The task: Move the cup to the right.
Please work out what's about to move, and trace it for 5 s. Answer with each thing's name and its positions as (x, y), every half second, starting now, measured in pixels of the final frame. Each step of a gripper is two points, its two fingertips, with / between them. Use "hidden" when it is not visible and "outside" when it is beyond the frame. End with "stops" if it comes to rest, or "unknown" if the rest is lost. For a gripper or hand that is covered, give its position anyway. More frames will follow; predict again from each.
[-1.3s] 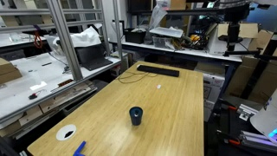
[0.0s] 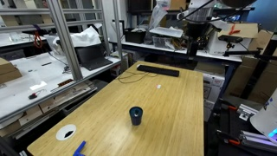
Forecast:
gripper: (187, 56)/(188, 63) (166, 69)/(165, 76) (152, 84)/(152, 93) (146, 91)/(144, 101) (144, 93)/(142, 102) (138, 98)/(133, 107) (139, 98)/(134, 107) (143, 101)/(138, 110) (143, 103)/(137, 111) (140, 106)/(138, 109) (139, 109)/(139, 110)

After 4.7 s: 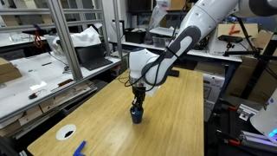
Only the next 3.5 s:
dark blue cup: (137, 114) (135, 112) (140, 104) (145, 96) (151, 95) (154, 95) stops
gripper: (140, 109)/(139, 110) (138, 108)/(138, 109) (140, 95)/(140, 95) (149, 93)/(148, 93) (154, 92)/(154, 93) (158, 91)/(156, 92) (159, 84)/(153, 88) (160, 77)/(152, 82)

